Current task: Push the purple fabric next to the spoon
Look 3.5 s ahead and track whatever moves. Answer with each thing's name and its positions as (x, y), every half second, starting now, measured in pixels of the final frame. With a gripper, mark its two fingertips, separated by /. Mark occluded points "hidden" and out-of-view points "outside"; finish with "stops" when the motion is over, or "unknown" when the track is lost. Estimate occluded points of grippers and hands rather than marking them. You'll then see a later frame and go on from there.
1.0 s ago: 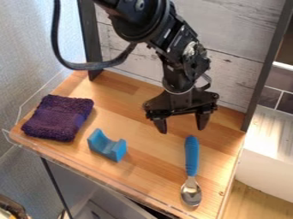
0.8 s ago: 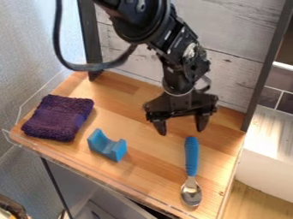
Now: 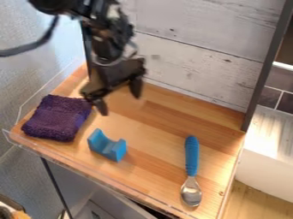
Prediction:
purple cloth: (59, 117) (59, 117) (59, 117) (59, 117) (64, 116) (82, 113) (119, 116) (153, 126)
black robot gripper: (105, 115)/(137, 98) (62, 105)/(88, 84) (44, 114)/(63, 94) (45, 124)/(61, 104) (51, 128)/(65, 108) (72, 124)/(83, 105) (110, 125)/(119, 106) (142, 134)/(154, 114)

